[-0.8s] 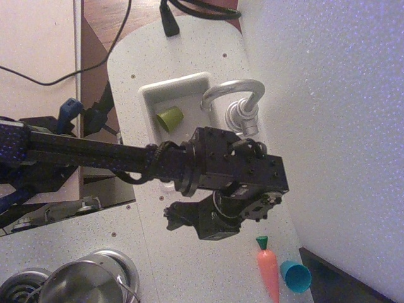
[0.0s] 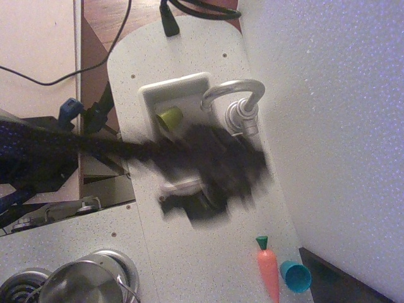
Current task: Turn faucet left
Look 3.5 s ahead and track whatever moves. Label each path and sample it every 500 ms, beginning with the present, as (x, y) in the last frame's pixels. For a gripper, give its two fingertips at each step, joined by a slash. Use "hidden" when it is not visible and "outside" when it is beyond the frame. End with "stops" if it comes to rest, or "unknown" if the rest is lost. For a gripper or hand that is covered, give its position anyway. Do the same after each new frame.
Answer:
silver curved faucet: (238, 107) (238, 107) (238, 107) (238, 105) (238, 104) (239, 104) (241, 104) (252, 92)
black robot gripper: (167, 215)/(209, 206) (164, 188)/(205, 177) (167, 166)/(205, 153) (163, 148)/(199, 134) (156, 142)/(190, 128) (155, 138)/(185, 124) (175, 136)/(198, 122) (213, 145)/(233, 129)

